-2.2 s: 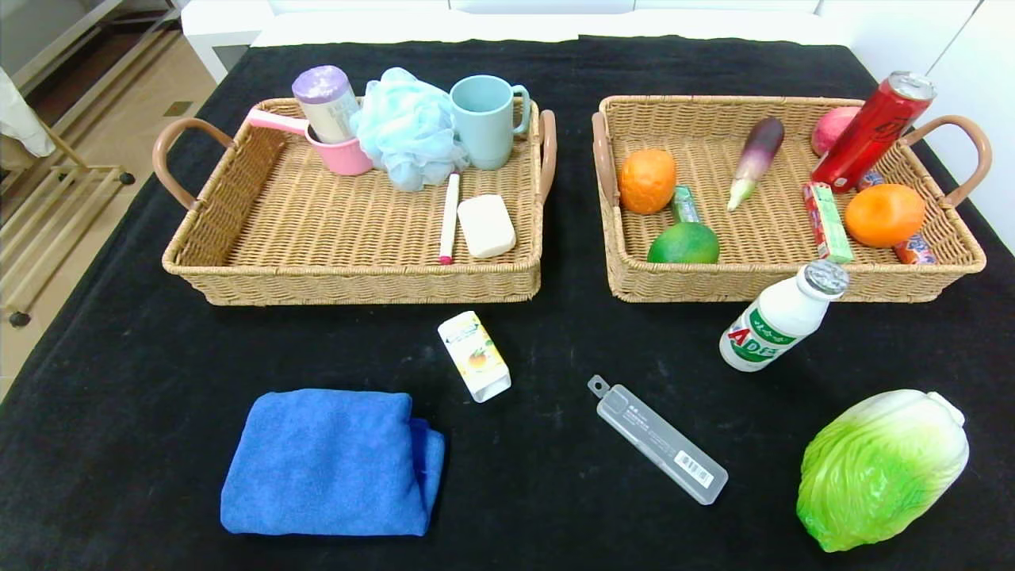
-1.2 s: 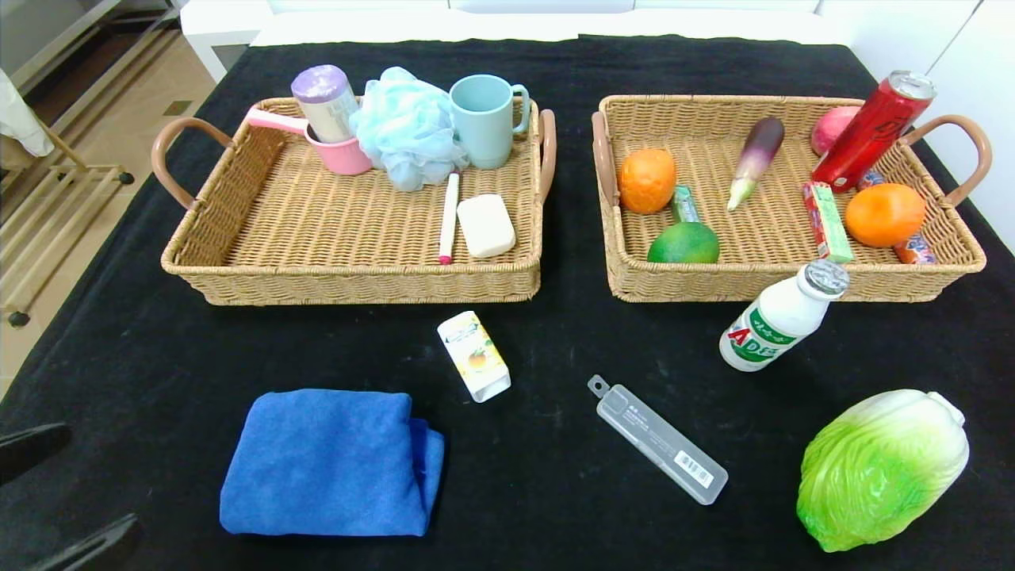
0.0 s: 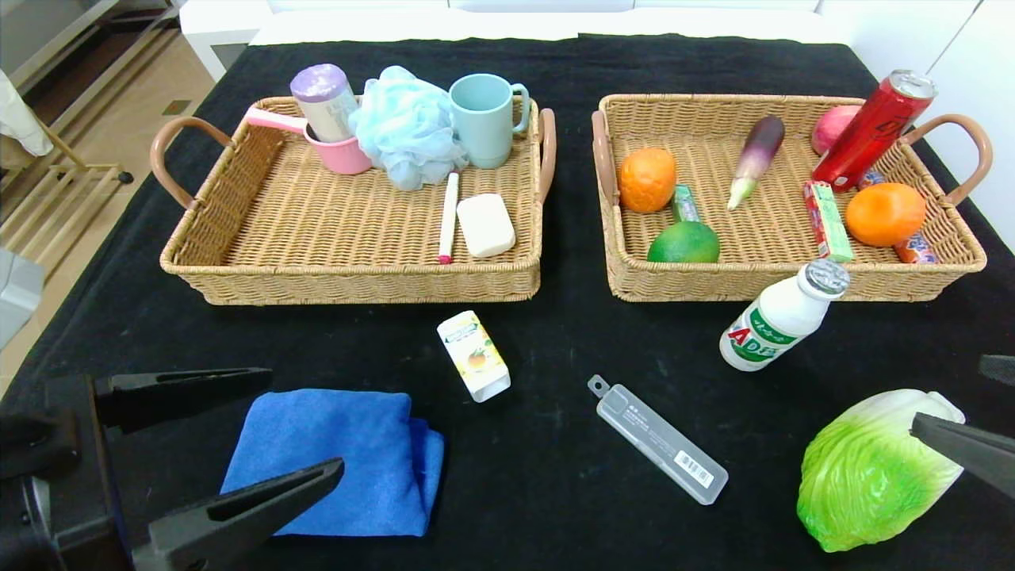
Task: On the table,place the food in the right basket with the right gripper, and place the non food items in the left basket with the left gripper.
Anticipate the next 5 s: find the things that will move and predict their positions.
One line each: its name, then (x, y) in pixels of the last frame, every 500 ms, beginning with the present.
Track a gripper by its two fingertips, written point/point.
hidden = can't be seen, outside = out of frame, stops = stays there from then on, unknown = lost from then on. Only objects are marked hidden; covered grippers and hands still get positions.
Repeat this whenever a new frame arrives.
left gripper: (271, 376)/(343, 466) (265, 375)/(336, 467) (259, 374)/(330, 468) (257, 376)/(329, 471) (258, 377)/(329, 475) (255, 378)/(326, 478) (251, 379)/(322, 481) (249, 378)/(318, 481) (246, 379)/(316, 483) stops
right gripper: (913, 422)/(980, 365) (929, 406)/(998, 400) (945, 390)/(1013, 436) (904, 378)/(1013, 476) (879, 400)/(995, 505) (867, 419)/(973, 514) (852, 426)/(955, 519) (838, 432)/(939, 524) (828, 437)/(927, 529) stops

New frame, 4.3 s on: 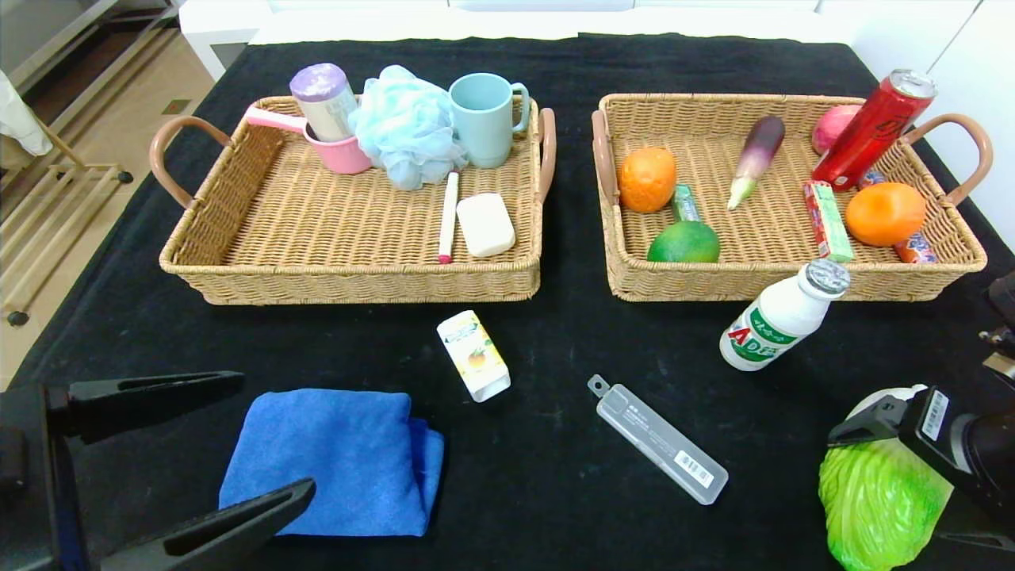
green napa cabbage: (888, 479) (890, 479) (890, 479) (912, 475) (951, 452) (994, 385) (982, 271) (954, 206) (915, 174) (876, 142) (859, 136)
right gripper: (828, 439)/(926, 531) (831, 444)/(926, 528) (831, 446)/(926, 527) (854, 446)/(945, 522) (895, 430)/(979, 498) (944, 372)/(1013, 430) (930, 273)/(1011, 318) (900, 215)/(984, 251) (860, 185)/(939, 215) (819, 154)/(895, 179) (803, 147)/(877, 169)

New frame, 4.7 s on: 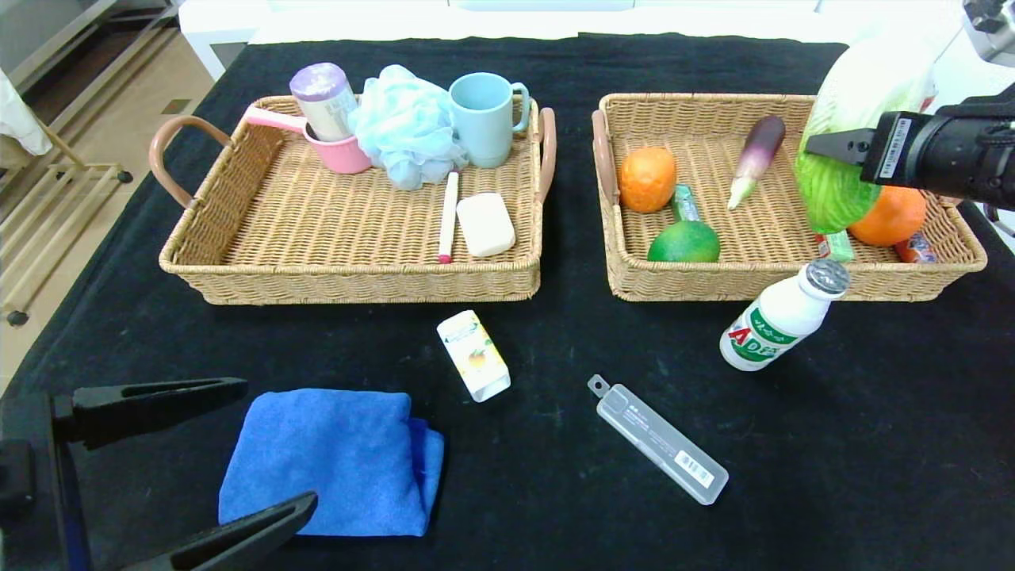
green napa cabbage: (863, 132) (857, 138) (851, 144) (794, 162) (804, 166) (797, 170) stops
purple eggplant: (756, 160) (756, 160) (756, 160) (752, 160) (727, 157) stops
right gripper: (806, 144)/(880, 167) (801, 148)/(876, 170) (796, 151)/(871, 173) (795, 152)/(878, 183) (824, 164)/(906, 184) (865, 233)/(952, 234) (901, 346)/(999, 331) (901, 454)/(982, 405) (827, 417)/(908, 368) (786, 386)/(867, 342) (751, 357)/(832, 318)

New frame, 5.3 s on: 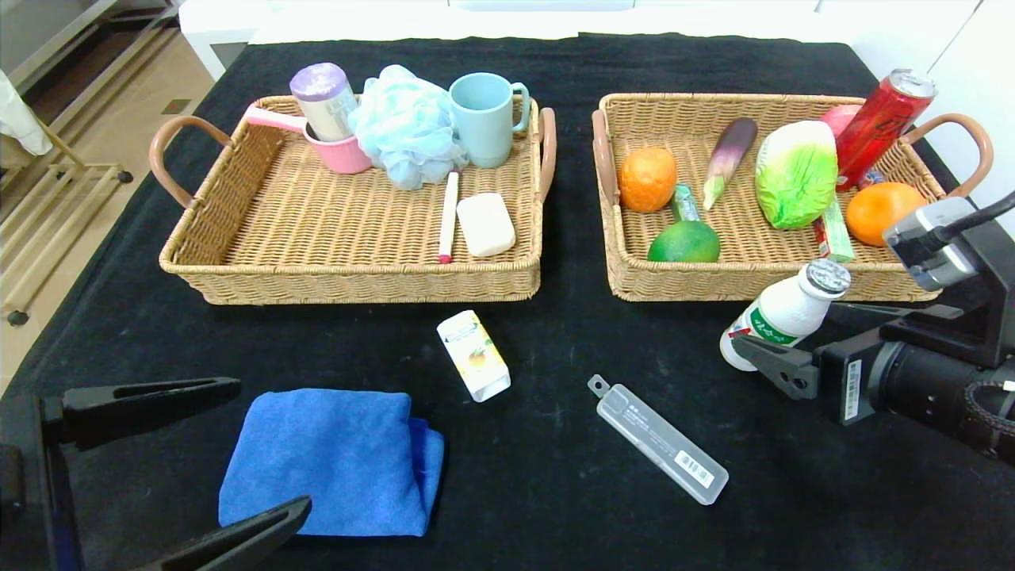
white drink bottle: (782, 317) (780, 317) (776, 317) (774, 315) (797, 303) (820, 288) (855, 218) (840, 157) (807, 149) (777, 182) (726, 189)
right gripper: (733, 341)/(814, 306) (732, 337)/(808, 306) (737, 334)/(801, 308) (753, 331)/(799, 309) (774, 320)/(820, 297) (796, 306)/(843, 284) (828, 235)/(874, 221) (817, 168)/(861, 160) (783, 158)/(828, 149) (764, 163)/(825, 152) (761, 176)/(830, 157)

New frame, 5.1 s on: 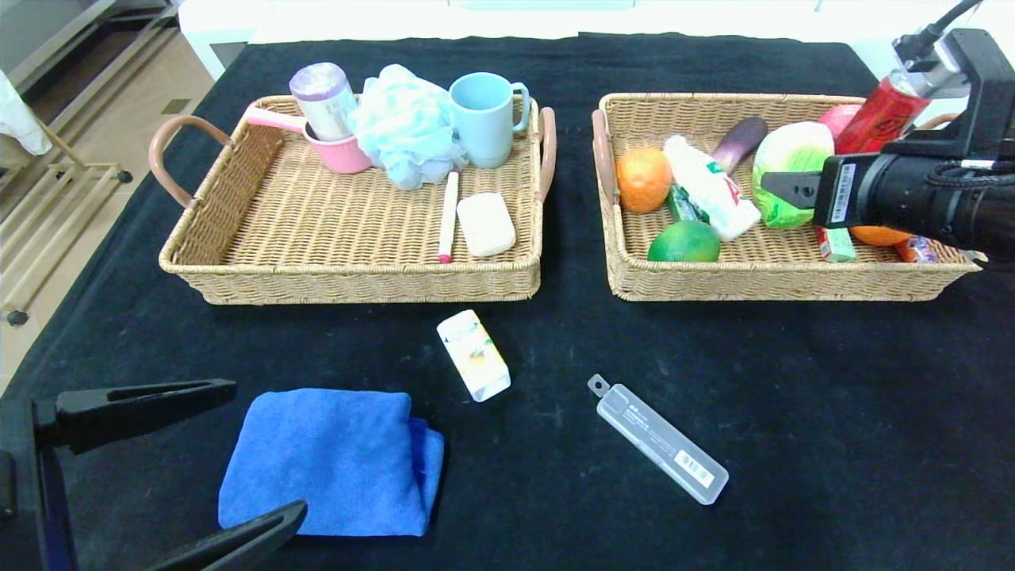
left gripper: (236, 387)/(306, 508) (231, 387)/(304, 502) (217, 382)/(300, 481) (210, 411)/(293, 511) (204, 409)/(293, 499) (227, 397)/(307, 491) (257, 382)/(329, 471) (284, 393)/(349, 484) (311, 404)/(369, 497) (328, 415)/(383, 508) (337, 437)/(375, 496)
right gripper: (761, 181)/(831, 159) (782, 268)/(851, 225) (792, 396)/(857, 328) (805, 461)/(857, 373) (798, 469)/(847, 380) (811, 472)/(859, 388) (813, 468)/(863, 387) (812, 471)/(861, 390) (811, 474)/(859, 393) (808, 476)/(857, 395) (805, 479)/(853, 400)

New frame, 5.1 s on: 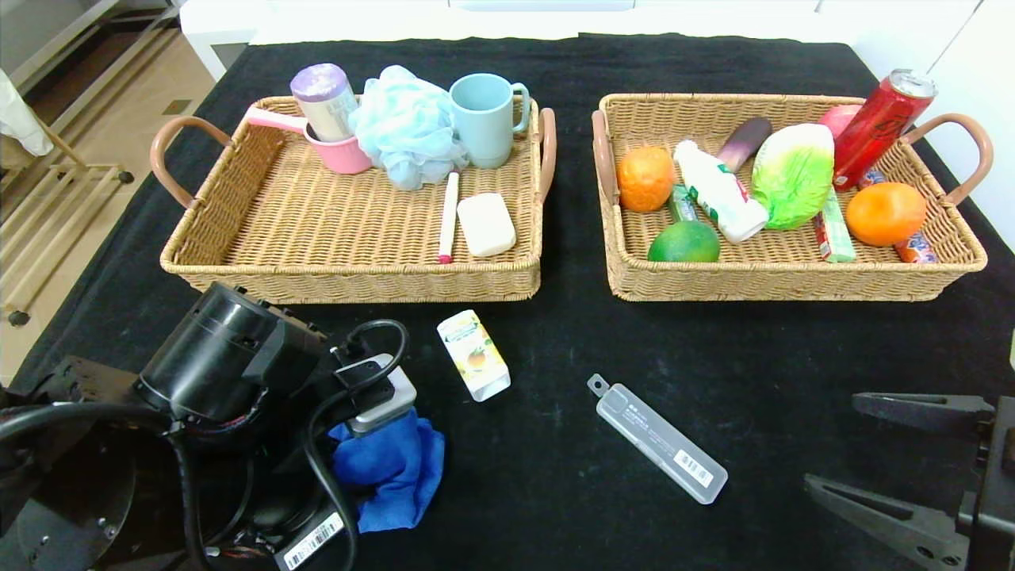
blue towel: (344, 468) (347, 466) (346, 469) (335, 457) (325, 415) (326, 349) (338, 265) (350, 180) (364, 152) (378, 152) (393, 152)
left gripper: (339, 444)/(371, 492) (342, 459)/(364, 483) (337, 464)/(358, 486) (321, 456)/(341, 479) (312, 409)/(332, 435) (321, 336)/(339, 362) (345, 243)/(361, 267) (369, 150)/(383, 173) (389, 121)/(401, 142) (405, 123)/(417, 142) (422, 125)/(433, 143)
right gripper: (804, 481)/(852, 401) (803, 485)/(850, 404) (805, 492)/(851, 410) (806, 495)/(852, 411) (807, 494)/(853, 410) (809, 493)/(855, 408) (811, 492)/(857, 407) (814, 490)/(860, 405) (818, 489)/(865, 402) (823, 486)/(870, 399) (828, 484)/(875, 397)

